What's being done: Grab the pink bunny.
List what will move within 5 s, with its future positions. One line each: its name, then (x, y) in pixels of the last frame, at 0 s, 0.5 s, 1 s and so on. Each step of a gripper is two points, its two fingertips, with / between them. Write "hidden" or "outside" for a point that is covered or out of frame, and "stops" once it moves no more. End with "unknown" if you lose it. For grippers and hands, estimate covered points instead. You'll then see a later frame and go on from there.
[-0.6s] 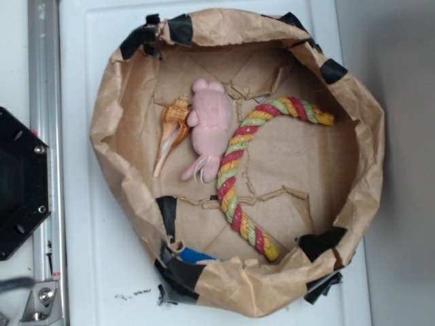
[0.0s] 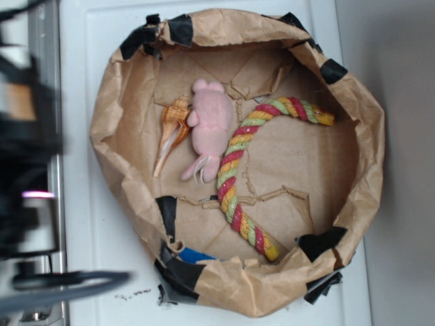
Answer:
pink plush bunny: (209, 128) (204, 128) (200, 128) (195, 127) (194, 126) (200, 126) (215, 128) (212, 127) hidden hidden (211, 127)
orange spiral seashell: (173, 130) hidden hidden hidden hidden (157, 130) (151, 129) (145, 128) hidden hidden (172, 122)
robot's right gripper: (30, 121)/(33, 227) (188, 113)/(175, 193) (246, 119)/(216, 179) (196, 109)/(162, 159) (192, 90)/(162, 145) (203, 79)/(181, 136) (232, 77)/(211, 131) (211, 93)/(199, 127) (204, 99)/(199, 116) (236, 100)/(233, 119) (232, 118)/(230, 144)

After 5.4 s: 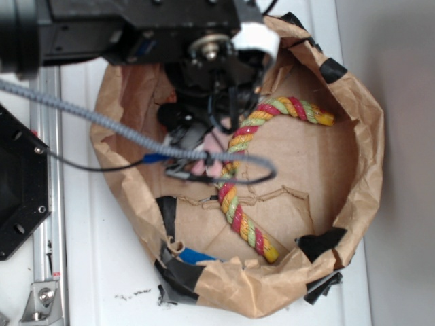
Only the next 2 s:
pink plush bunny: (211, 127) hidden hidden hidden (211, 105)
orange spiral seashell: (171, 121) hidden hidden hidden (158, 126)
robot's right gripper: (215, 96)/(202, 148) (229, 132)/(186, 177) (249, 152)/(209, 184) (237, 141)/(212, 172) (232, 110)/(217, 155)

